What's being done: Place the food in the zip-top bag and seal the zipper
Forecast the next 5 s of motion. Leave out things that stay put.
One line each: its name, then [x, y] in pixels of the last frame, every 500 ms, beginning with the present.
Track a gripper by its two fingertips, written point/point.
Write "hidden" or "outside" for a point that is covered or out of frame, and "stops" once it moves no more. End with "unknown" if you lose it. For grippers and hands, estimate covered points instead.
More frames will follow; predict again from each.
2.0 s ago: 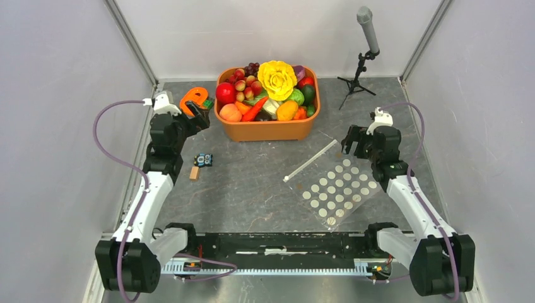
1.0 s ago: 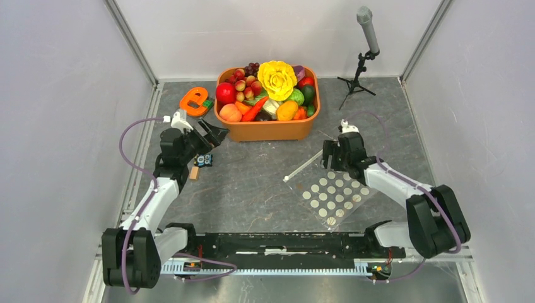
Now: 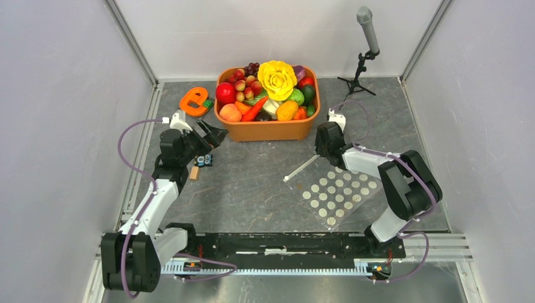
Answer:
clear zip-top bag with white dots: [333, 184] [337, 184] [344, 183] [346, 182] [346, 182] [349, 182] [349, 180] [343, 178] stops
robot's left gripper: [213, 139]/[227, 131] [213, 140]/[227, 131] [217, 141]/[231, 133] [244, 144]/[261, 146] [241, 144]/[258, 146] [240, 144]/[258, 145] [244, 145]/[261, 147] [275, 164]/[289, 174] [266, 157]/[284, 165] [256, 153]/[275, 160] [253, 153]/[273, 159]
robot's right gripper: [319, 147]/[330, 148] [323, 150]/[328, 150] [322, 149]/[322, 149] [317, 149]/[333, 146] [322, 153]/[334, 152] [327, 152]/[328, 152] [323, 151]/[323, 151] [311, 150]/[311, 150] [306, 166]/[315, 164] [307, 162]/[315, 160] [309, 159]/[312, 159]

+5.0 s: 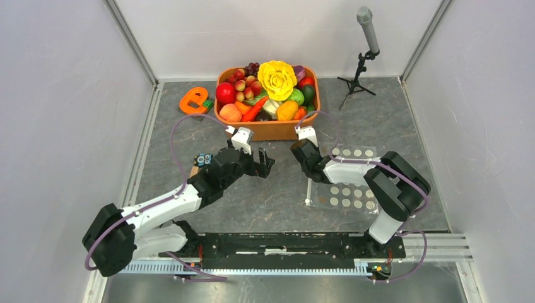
clear zip-top bag with white dots: [344, 177] [340, 172] [333, 172] [330, 172] [327, 172] [324, 172] [320, 169] [320, 168] [317, 165] [313, 159] [324, 153]
robot's left gripper: [253, 153]/[273, 159] [255, 156]/[274, 163] [277, 166]/[293, 175] [292, 172]/[305, 178] [298, 171]/[305, 173] [299, 173]/[299, 173] [299, 167]/[299, 167] [298, 165]/[298, 165] [295, 164]/[295, 164] [282, 159]/[282, 159] [299, 153]/[299, 153]
robot's right gripper: [311, 160]/[311, 159] [310, 156]/[310, 156] [309, 160]/[309, 160] [306, 159]/[306, 159] [305, 160]/[305, 160] [306, 163]/[307, 162] [302, 168]/[310, 165] [304, 167]/[308, 166] [304, 166]/[304, 166] [317, 155]/[317, 155] [335, 147]/[335, 147]

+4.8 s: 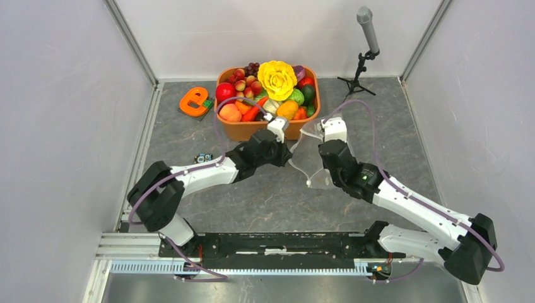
clear zip-top bag with white dots: [322, 153] [330, 152] [329, 151] [325, 149] [323, 149] [321, 148] [323, 147] [331, 148] stops
robot's left gripper: [291, 155]/[291, 155] [299, 152]/[305, 154] [299, 154]/[311, 160] [301, 157]/[307, 159] [305, 157]/[305, 157] [306, 157]/[306, 157] [300, 153]/[300, 153] [309, 155]/[312, 156] [298, 155]/[310, 160] [274, 127]/[293, 134] [284, 103]/[300, 113]
robot's right gripper: [330, 148]/[330, 148] [329, 150]/[329, 150] [317, 147]/[317, 147] [312, 146]/[312, 146] [313, 149]/[316, 149] [311, 155]/[314, 154] [322, 151]/[322, 151] [334, 152]/[334, 152] [328, 151]/[328, 151] [320, 148]/[320, 148] [319, 149]/[319, 149]

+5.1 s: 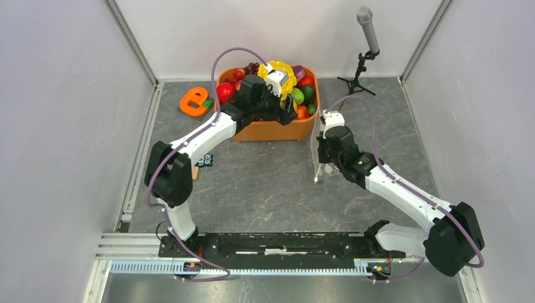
clear zip-top bag with white dots: [328, 146] [327, 147] [327, 149] [327, 149] [327, 148] [327, 149] [327, 156] [327, 160] [329, 159] [337, 163] [339, 167]
yellow-orange toy mango: [288, 110] [288, 110] [288, 110] [289, 115] [300, 130] [308, 139] [308, 141] [309, 141] [307, 133] [300, 137] [293, 139]
robot's left gripper: [282, 107]/[298, 116] [280, 107]/[294, 115] [281, 109]/[293, 116] [275, 104]/[287, 110] [291, 123]/[300, 131] [306, 139]/[313, 146] [307, 139]/[315, 145] [301, 141]/[311, 147] [302, 129]/[312, 136] [297, 126]/[307, 133] [288, 137]/[299, 142]
robot's right gripper: [320, 149]/[320, 149] [318, 149]/[318, 149] [318, 152]/[318, 152] [319, 152]/[319, 152] [316, 148]/[316, 148] [315, 146]/[315, 146] [317, 146]/[317, 146] [318, 149]/[318, 149] [317, 152]/[317, 152] [350, 137]/[350, 137] [324, 167]/[324, 167]

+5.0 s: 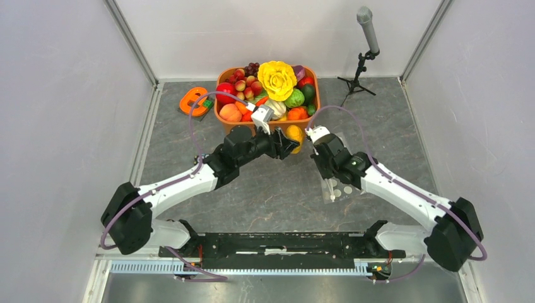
clear zip-top bag with white dots: [339, 167] [329, 165] [324, 166] [321, 167] [332, 157] [350, 143] [336, 166] [327, 168] stops
yellow-orange toy mango: [293, 139] [303, 138] [313, 140] [311, 142] [307, 142] [303, 138] [294, 142] [297, 149] [303, 148] [304, 151] [301, 153]
robot's left gripper: [288, 137]/[299, 142] [301, 136]/[309, 141] [310, 138]/[316, 143] [308, 140]/[315, 144] [303, 139]/[312, 144] [297, 135]/[307, 141] [287, 140]/[297, 145] [294, 145]/[302, 149] [299, 147]/[306, 150] [301, 151]/[308, 154] [297, 152]/[305, 155]
robot's right gripper: [324, 167]/[324, 167] [318, 168]/[318, 168] [313, 164]/[313, 164] [313, 163]/[313, 163] [324, 163]/[324, 163] [345, 143]/[345, 143] [324, 175]/[324, 175] [314, 174]/[314, 174] [310, 173]/[310, 173] [308, 170]/[308, 170] [309, 168]/[309, 168]

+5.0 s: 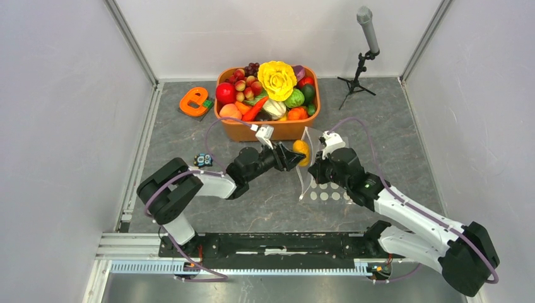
clear zip-top bag with white dots: [324, 169] [325, 164] [328, 154] [326, 148] [324, 145] [322, 147] [319, 148] stops
yellow-orange toy mango: [301, 153] [308, 150] [324, 159] [327, 165] [327, 168] [323, 167] stops
robot's left gripper: [297, 152]/[305, 154] [301, 149]/[314, 154] [302, 141]/[318, 151] [288, 129]/[307, 140] [276, 129]/[297, 137] [247, 112]/[268, 115] [256, 103]/[271, 110] [257, 101]/[266, 107] [257, 99]/[260, 101] [249, 87]/[252, 89] [252, 88]/[255, 89]
robot's right gripper: [309, 169]/[309, 169] [312, 162]/[312, 162] [327, 151]/[327, 151] [328, 121]/[328, 121] [327, 139]/[327, 139] [323, 142]/[323, 142] [313, 145]/[313, 145] stops

